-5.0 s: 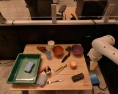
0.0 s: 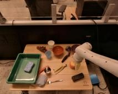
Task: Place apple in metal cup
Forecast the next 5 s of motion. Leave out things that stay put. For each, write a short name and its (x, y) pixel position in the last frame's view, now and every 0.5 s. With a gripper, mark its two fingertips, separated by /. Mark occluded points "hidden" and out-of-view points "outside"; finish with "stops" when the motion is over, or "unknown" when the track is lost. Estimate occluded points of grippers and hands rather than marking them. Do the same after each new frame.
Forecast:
robot's right gripper: (75, 68)/(71, 57) (75, 68)/(71, 57) (75, 68)/(71, 57) (74, 69)/(70, 58) (74, 70)/(69, 59) (74, 69)/(70, 59) (72, 67)/(70, 62) (72, 63)/(72, 63) (71, 65)/(70, 62) (70, 65)/(69, 64) (69, 63)/(69, 63)

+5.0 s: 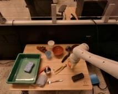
red-yellow apple: (71, 64) (69, 64) (67, 64) (65, 64) (63, 65) (61, 65) (59, 65) (57, 65) (54, 65) (52, 65) (50, 66)
robot's right gripper: (69, 63)/(69, 63) (68, 63)/(67, 62) (65, 63)/(64, 62) (63, 62)/(62, 61) (60, 63)/(59, 62) (58, 64)/(57, 63) (56, 65)/(56, 64) (55, 66)/(54, 65) (53, 66)/(52, 66) (52, 66)/(51, 66) (50, 66)/(49, 66)

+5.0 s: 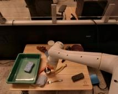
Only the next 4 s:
red-yellow apple: (50, 66) (50, 66) (49, 67) (49, 67) (49, 68) (48, 68) (48, 68) (48, 69) (47, 69)
robot's right gripper: (50, 66)/(49, 66) (49, 67)/(47, 66) (47, 67)/(46, 66) (48, 67)/(45, 66) (49, 67)/(44, 66) (50, 68)/(43, 65) (51, 68)/(41, 65) (52, 68)/(41, 64) (53, 67)/(40, 63)

